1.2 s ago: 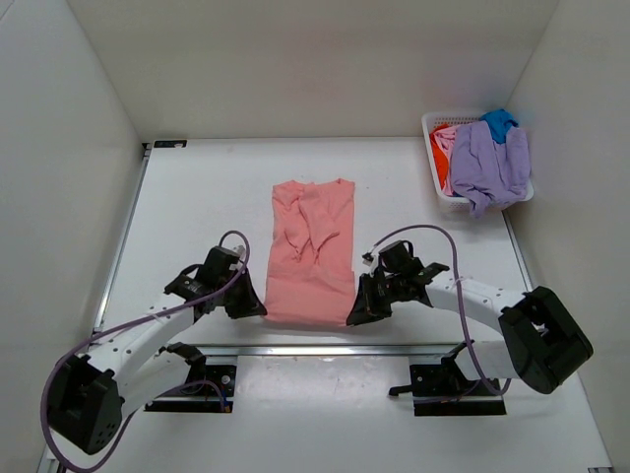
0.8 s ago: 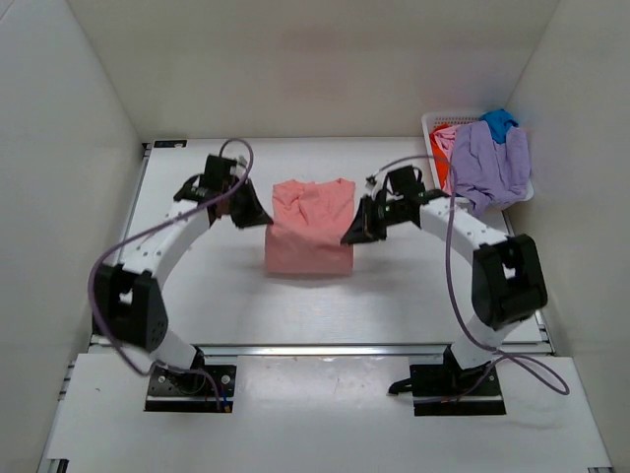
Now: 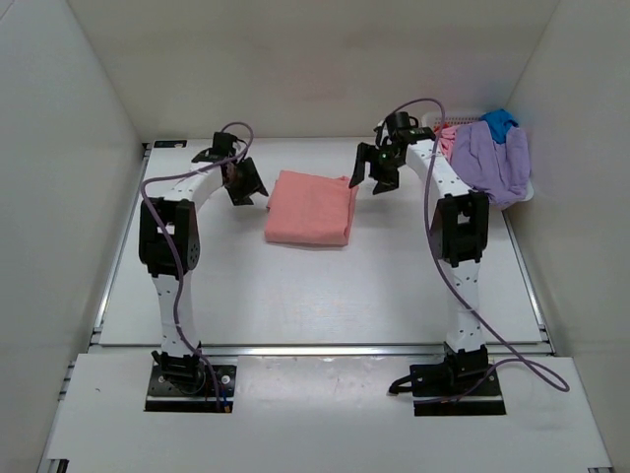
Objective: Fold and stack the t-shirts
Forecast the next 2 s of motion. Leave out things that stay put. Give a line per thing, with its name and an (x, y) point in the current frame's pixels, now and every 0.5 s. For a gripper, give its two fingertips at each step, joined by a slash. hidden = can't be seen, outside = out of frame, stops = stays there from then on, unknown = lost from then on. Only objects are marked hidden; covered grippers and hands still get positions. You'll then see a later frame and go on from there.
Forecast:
salmon pink t-shirt: (311, 209) (311, 209) (312, 209) (266, 196) (217, 183)
robot's left gripper: (252, 202)/(268, 193) (268, 213)/(286, 206) (281, 205)/(281, 205) (212, 195)/(213, 194) (177, 185)/(179, 184)
robot's right gripper: (352, 186)/(372, 191) (376, 195)/(395, 200) (381, 190)/(398, 195) (384, 194)/(400, 197) (373, 203)/(388, 206)

